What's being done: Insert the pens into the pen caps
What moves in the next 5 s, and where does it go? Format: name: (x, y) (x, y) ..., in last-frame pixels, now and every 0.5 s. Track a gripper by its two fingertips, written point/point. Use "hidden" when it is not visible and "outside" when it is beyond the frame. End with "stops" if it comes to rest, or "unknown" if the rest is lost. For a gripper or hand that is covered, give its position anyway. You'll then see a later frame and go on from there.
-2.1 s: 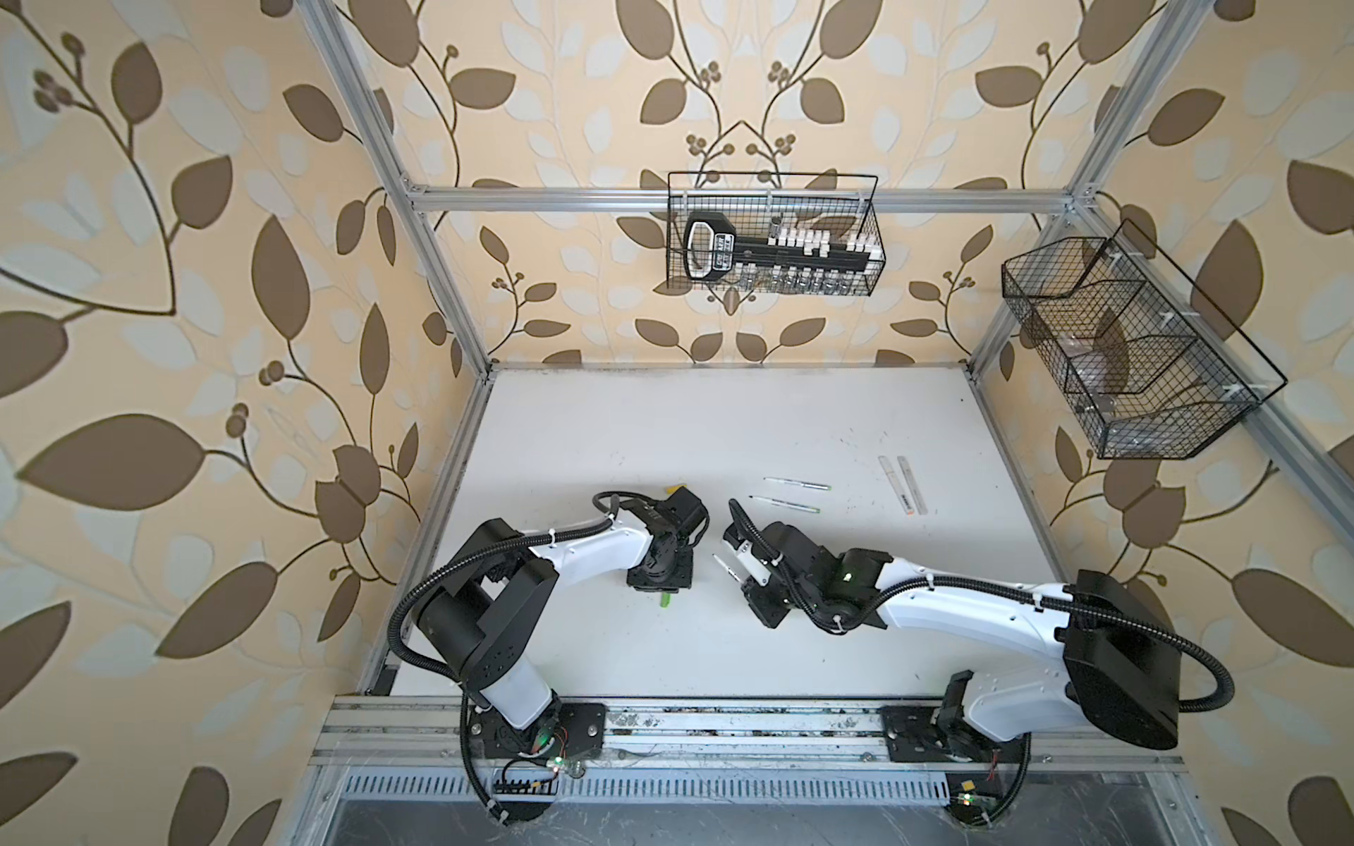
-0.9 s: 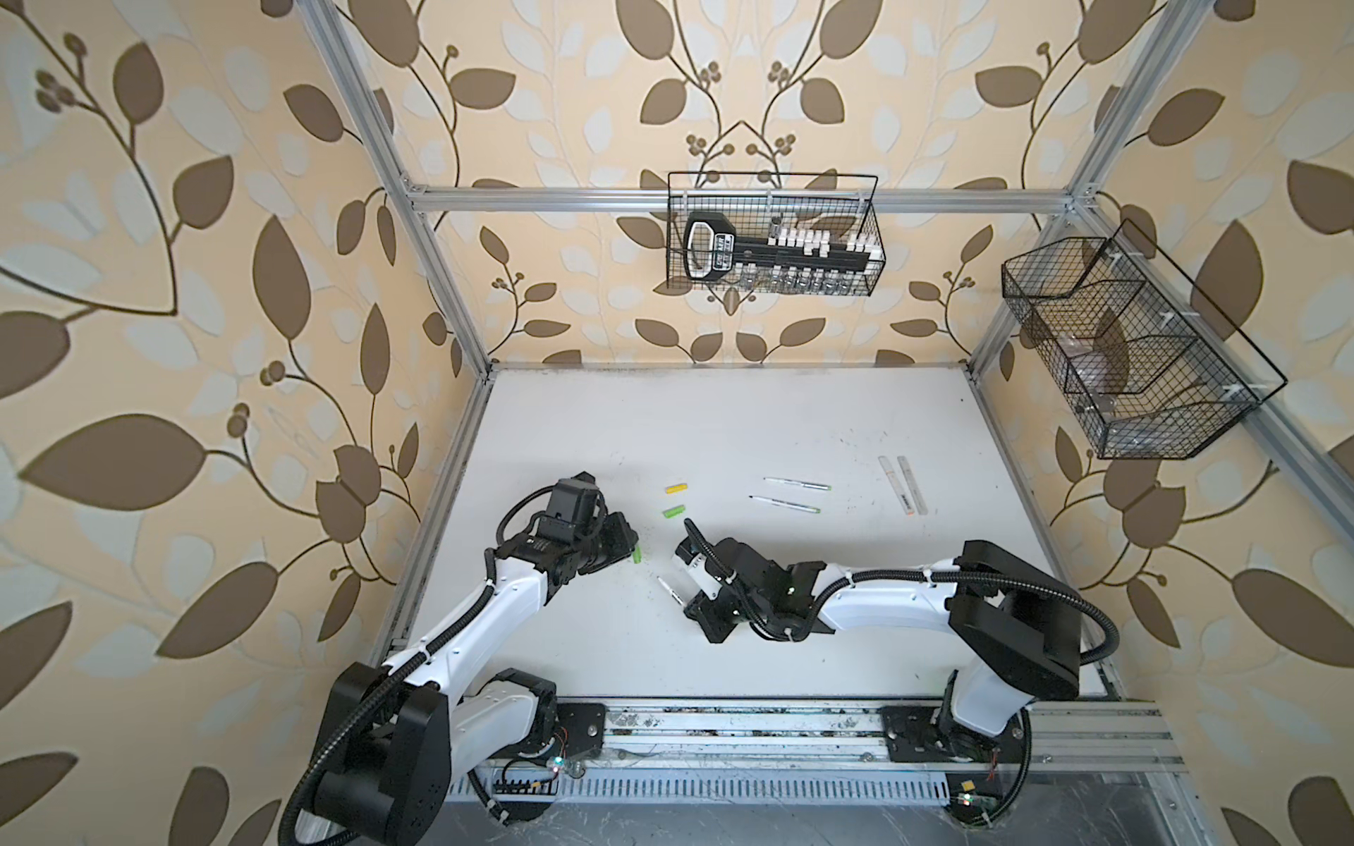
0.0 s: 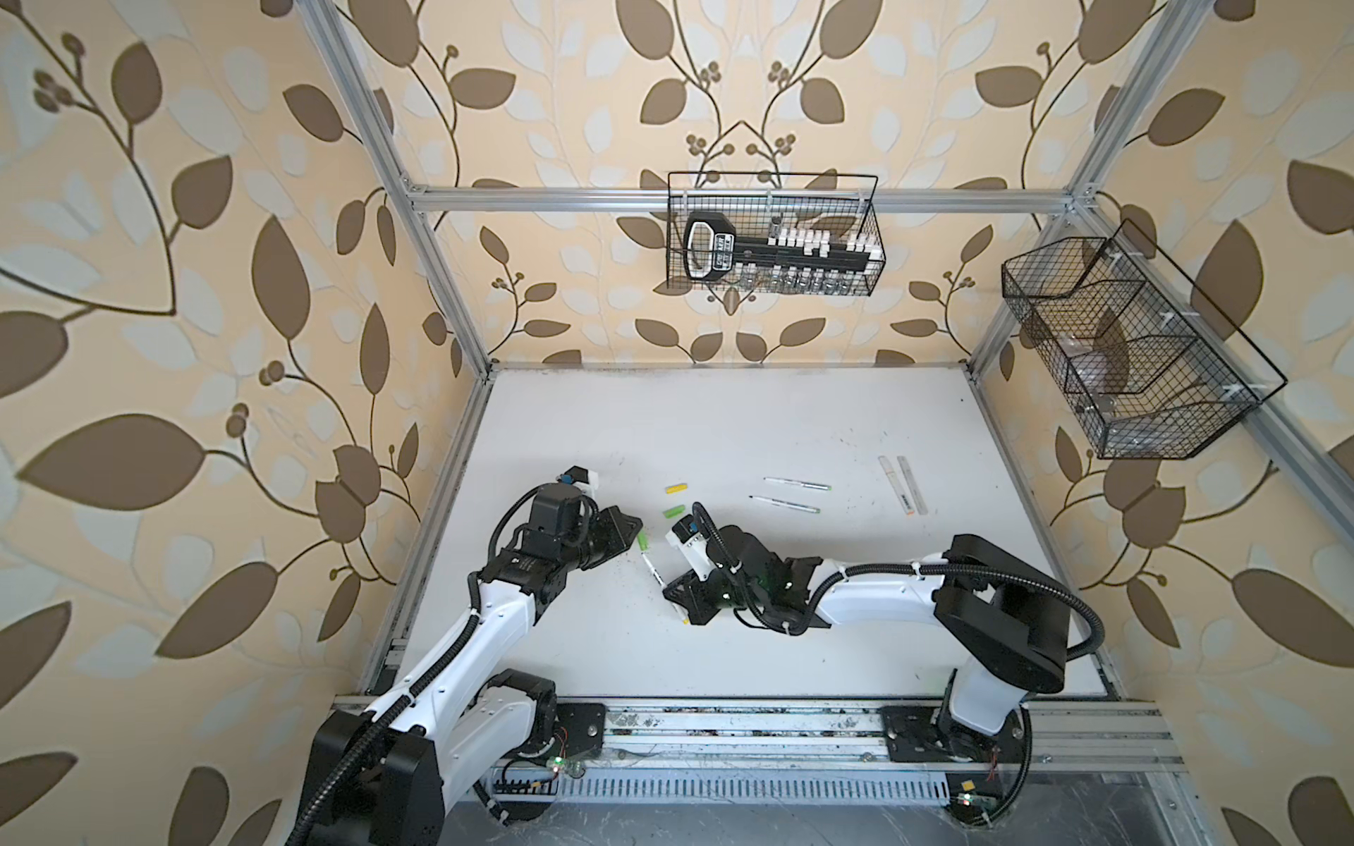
green pen cap: (643, 544) (641, 541) (639, 541) (638, 540) (637, 539) (639, 538) (641, 531) (648, 526) (662, 524) (679, 520) hidden
white pen with yellow end: (662, 584) (662, 584) (662, 582) (661, 582) (660, 581) (660, 576) (660, 567) (663, 558) (677, 555) (694, 550) (706, 550)
robot's left gripper: (635, 525)/(639, 523) (633, 525)/(637, 523) (631, 526)/(635, 524) (629, 525)/(633, 522) (629, 523)/(633, 521) (632, 523)/(635, 521) (633, 518)/(637, 516) (640, 512)/(643, 510) (656, 512)/(660, 511) (676, 507)/(679, 506) (690, 505)/(693, 505)
robot's right gripper: (666, 593)/(668, 592) (666, 591)/(668, 589) (665, 590)/(667, 589) (664, 590)/(666, 588) (663, 588)/(664, 587) (663, 583)/(665, 581) (658, 566)/(660, 564) (662, 557)/(664, 556) (675, 556)/(677, 555) (693, 553)/(694, 551) (705, 553)/(707, 551)

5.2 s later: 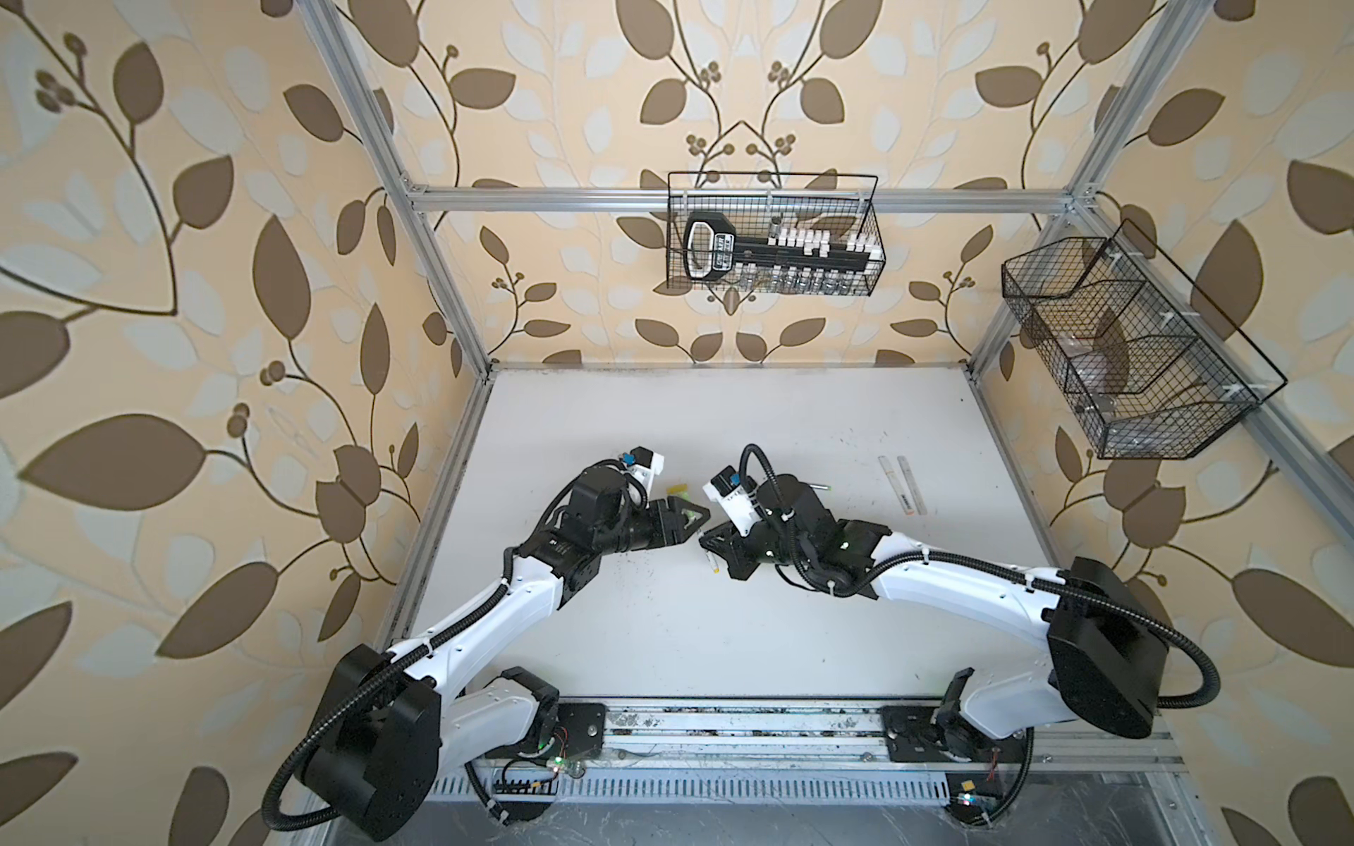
white pen with yellow end: (711, 550) (774, 526) (838, 503) (889, 485) (893, 489) (893, 489) (893, 489) (893, 489) hidden hidden hidden
robot's left gripper: (688, 518)/(709, 514) (650, 508)/(685, 494) (643, 511)/(679, 500) (641, 514)/(678, 502) (637, 514)/(675, 503) (619, 512)/(662, 495) (575, 526)/(625, 503) (563, 535)/(618, 518) stops
robot's right gripper: (702, 541)/(704, 540) (786, 494)/(788, 493) (871, 487)/(874, 486) (888, 491)/(895, 489) (868, 485)/(902, 474) (805, 473)/(851, 456) (722, 514)/(757, 488) (665, 530)/(697, 508) (652, 521)/(681, 501) (658, 534)/(674, 520) (660, 530)/(671, 519)

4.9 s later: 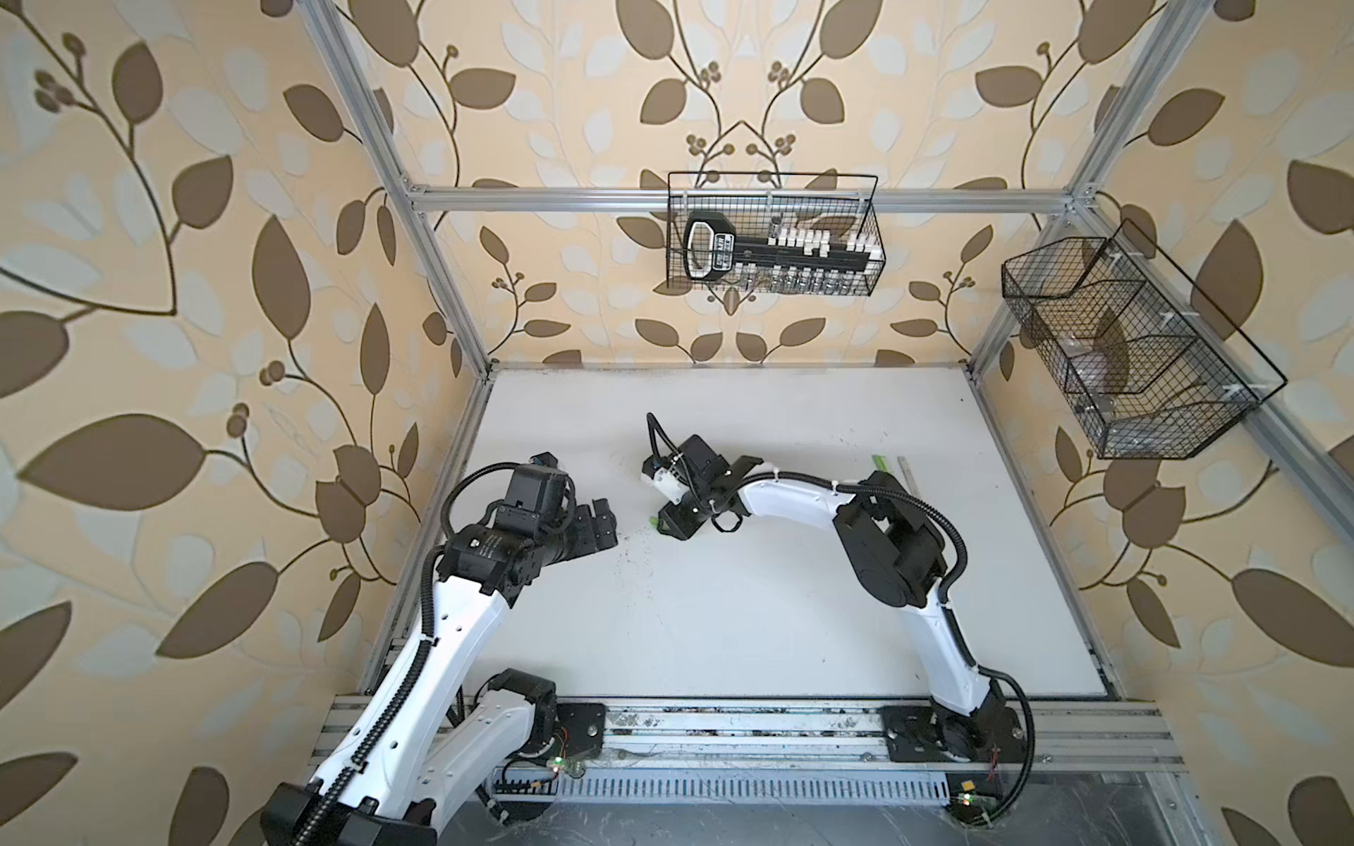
green pen cap: (664, 518) (662, 520) (667, 519) (673, 517) (675, 514) (675, 512) (672, 512) (671, 520) (673, 540) (675, 551) (668, 539)
robot's left gripper: (557, 537)/(613, 521) (557, 537)/(612, 520) (585, 547)/(631, 523) (630, 513)/(660, 498) (659, 496)/(671, 491) (670, 495)/(675, 493) (672, 499)/(674, 498) (668, 495)/(671, 494) (678, 528)/(681, 527) stops
robot's right gripper: (660, 530)/(672, 518) (661, 531)/(667, 525) (672, 541)/(675, 539) (683, 534)/(685, 532) (679, 523)/(681, 521) (677, 519)/(678, 518) (683, 518)/(691, 510) (767, 508)/(796, 498) (783, 520)/(813, 502) (780, 517)/(793, 507) (767, 525)/(770, 522)

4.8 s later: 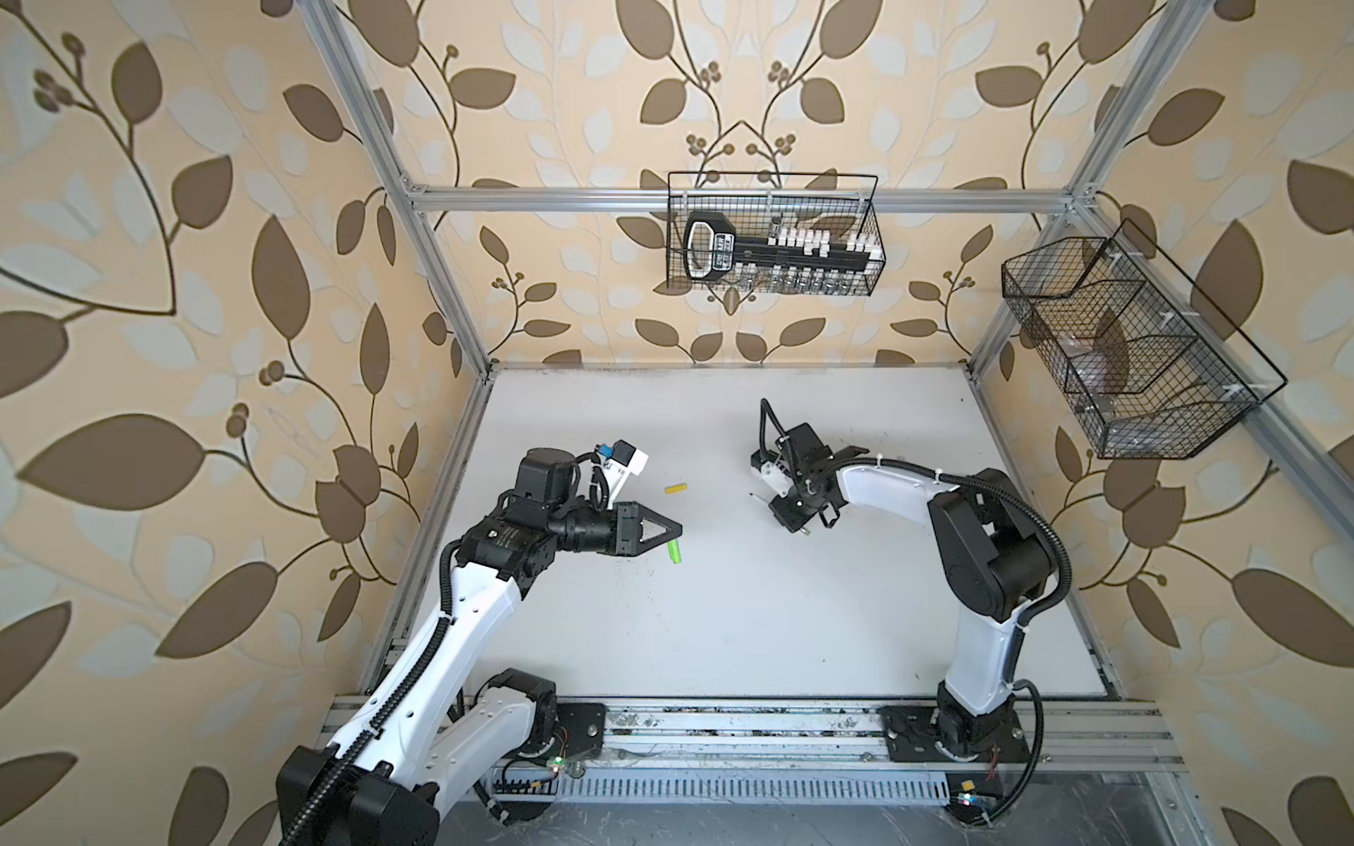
green pen cap: (675, 552) (657, 519) (653, 498) (658, 491) (662, 494) (662, 497) (661, 496) (659, 494) (659, 493) (665, 494) (677, 496)
white pen with grey end: (783, 503) (739, 531) (714, 549) (706, 553) (702, 542) (697, 538) stops
robot's left gripper: (677, 530)/(680, 530) (651, 497)/(655, 496) (644, 473)/(646, 472) (656, 470)/(658, 469) (659, 473)/(661, 472) (659, 475)/(661, 474) (657, 475)/(659, 474) (654, 472)/(656, 471) (654, 472)/(656, 471) (658, 475)/(660, 474) (676, 481)/(679, 481)
robot's right gripper: (778, 519)/(783, 514) (743, 547)/(745, 544) (709, 564)/(710, 561) (707, 560)/(708, 557) (705, 549)/(706, 546) (699, 543)/(700, 540) (698, 543)/(699, 540) (696, 546)/(698, 543) (693, 541)/(694, 538) stops

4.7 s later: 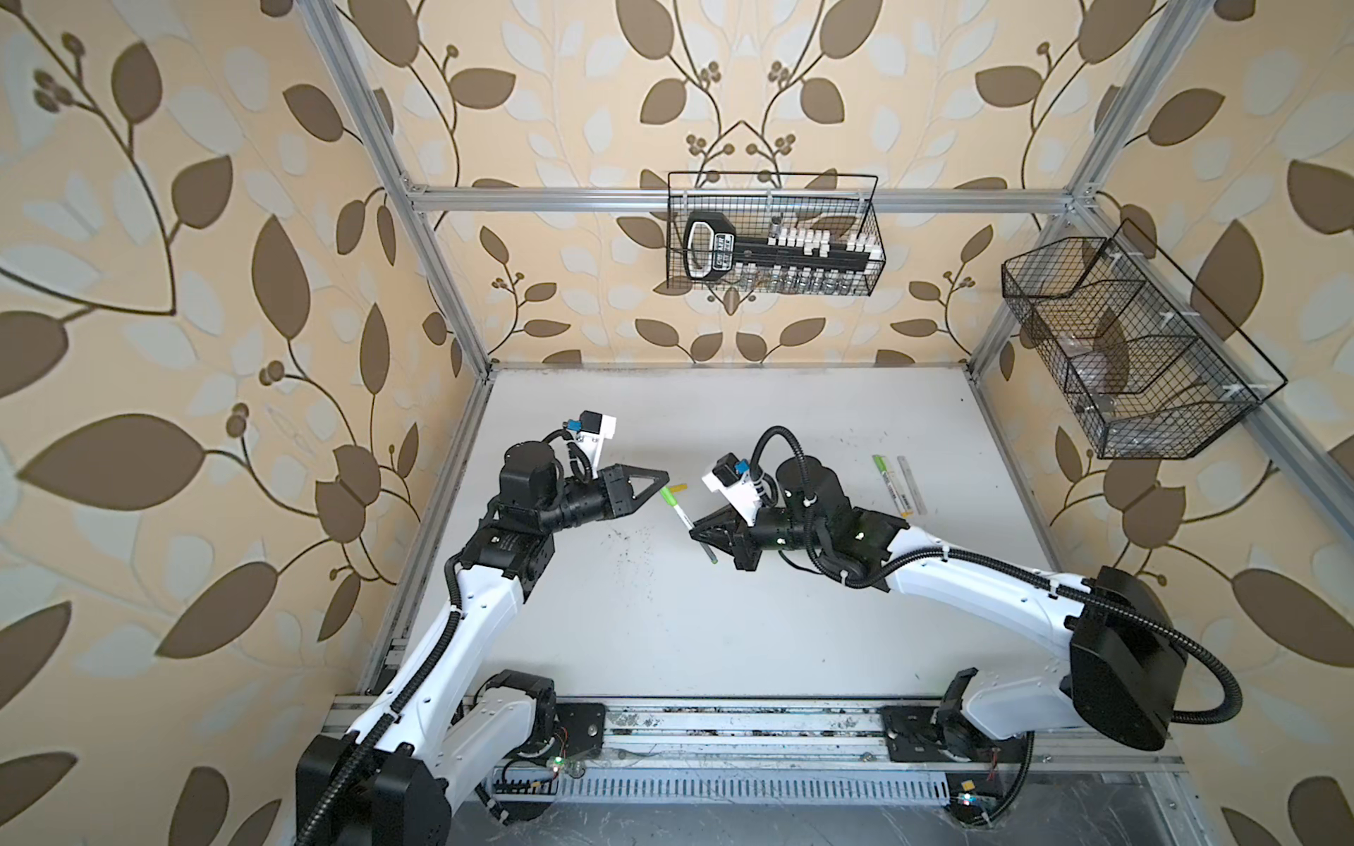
green pen cap: (669, 495) (684, 497) (689, 497) (688, 499) (729, 466) (807, 450) hidden hidden hidden hidden (870, 461)
white pen with grey end: (694, 529) (699, 530) (702, 529) (702, 529) (742, 499) (820, 485) (867, 486) (881, 486) hidden hidden hidden
robot's left gripper: (666, 478)/(668, 478) (686, 484)/(689, 484) (688, 481)/(692, 481) (687, 488)/(691, 489) (661, 513)/(702, 513) (643, 530)/(687, 534) (634, 537)/(679, 544) (615, 529)/(665, 533) (547, 531)/(607, 523) stops
robot's right gripper: (691, 533)/(692, 531) (698, 532)/(699, 530) (699, 525)/(700, 524) (701, 529)/(702, 528) (714, 489)/(716, 488) (817, 483)/(819, 483) (868, 486)/(872, 484) (806, 479)/(835, 465) (694, 484)/(721, 466) (660, 481)/(686, 470) (653, 508)/(675, 493)

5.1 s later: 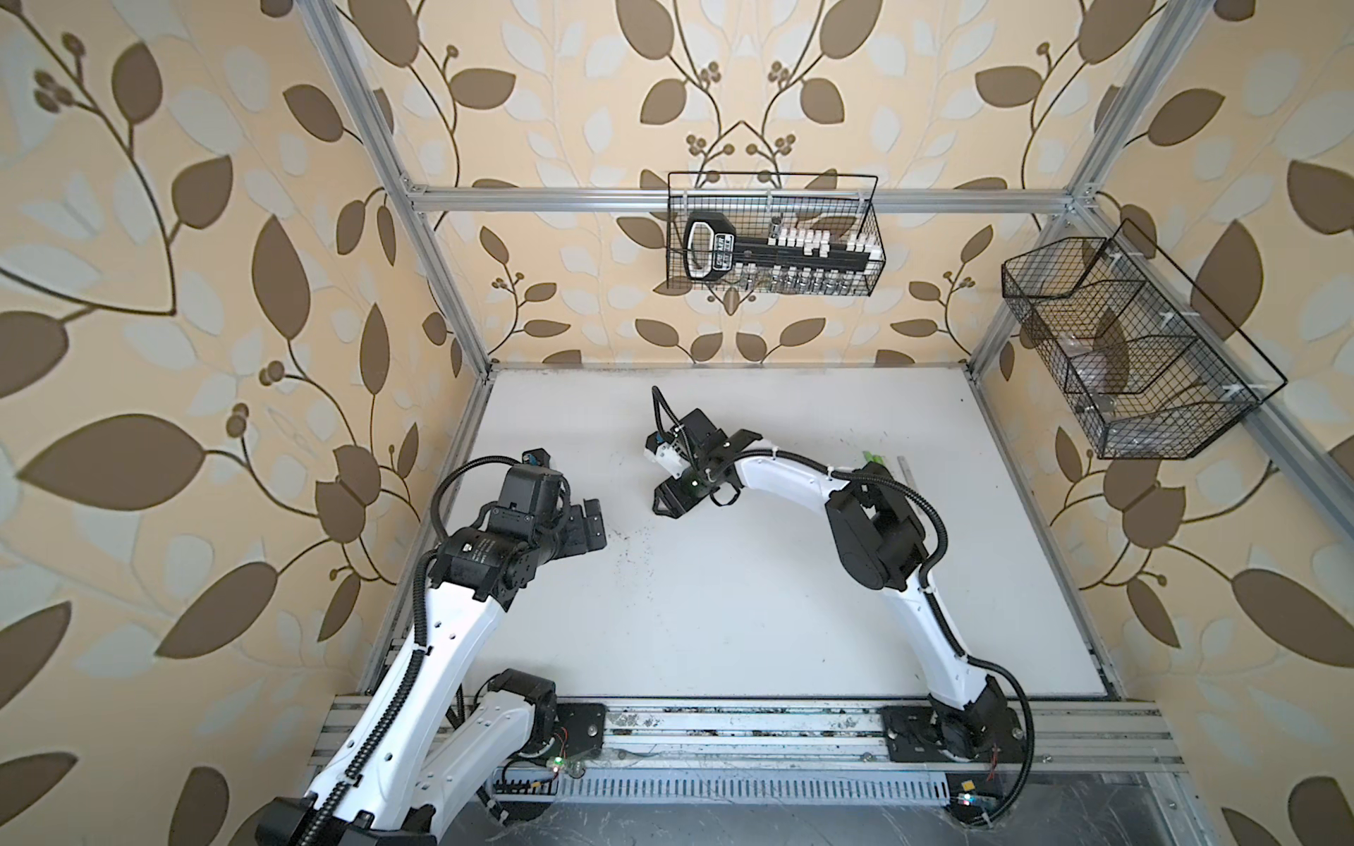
yellow pen cap: hidden hidden hidden (662, 489) (650, 493) (652, 498) (655, 503) (648, 513) (634, 526) stops
robot's left gripper: (540, 531)/(599, 519) (540, 531)/(599, 519) (548, 531)/(606, 519) (612, 519)/(655, 516) (641, 503)/(661, 500) (650, 491)/(655, 491) (653, 493)/(657, 492) (649, 492)/(651, 490) (633, 514)/(637, 512) stops
robot's right gripper: (656, 510)/(677, 494) (675, 507)/(680, 502) (682, 512)/(685, 510) (670, 500)/(672, 497) (658, 506)/(659, 503) (658, 516)/(659, 513) (662, 523)/(669, 504) (756, 473)/(783, 460) (786, 491)/(817, 475) (801, 482)/(827, 467) (808, 486)/(819, 478)

